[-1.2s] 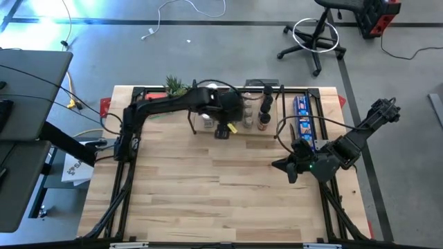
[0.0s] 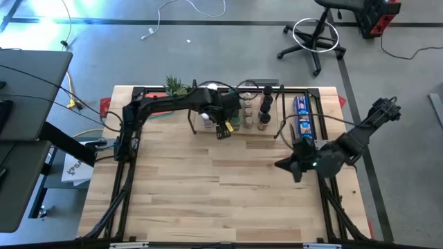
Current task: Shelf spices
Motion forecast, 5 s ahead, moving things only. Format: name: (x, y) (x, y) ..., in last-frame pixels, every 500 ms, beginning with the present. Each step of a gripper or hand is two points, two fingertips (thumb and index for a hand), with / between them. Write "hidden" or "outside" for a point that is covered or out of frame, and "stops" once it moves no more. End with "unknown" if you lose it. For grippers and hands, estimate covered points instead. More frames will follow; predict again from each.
robot's left gripper: (224, 117)/(226, 127) (214, 106)/(217, 117) (176, 105)/(176, 111) (157, 115)/(156, 118) (167, 119)/(167, 126) (177, 128)/(176, 134) (177, 128)/(178, 134) (178, 129)/(179, 135) (176, 131)/(177, 137) (175, 133)/(175, 139) (175, 139)/(175, 146)
robot's right gripper: (274, 165)/(274, 164) (304, 135)/(303, 135) (321, 119)/(321, 119) (303, 136)/(303, 136) (289, 143)/(289, 143) (284, 137)/(284, 137) stops

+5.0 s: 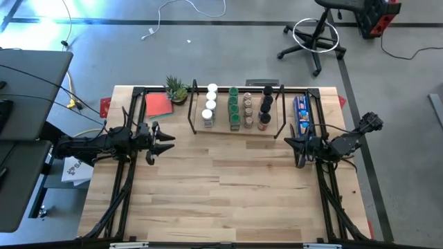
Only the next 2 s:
human hand: outside outside (0, 200)/(4, 190) (0, 178)/(7, 169) (0, 178)/(7, 169)

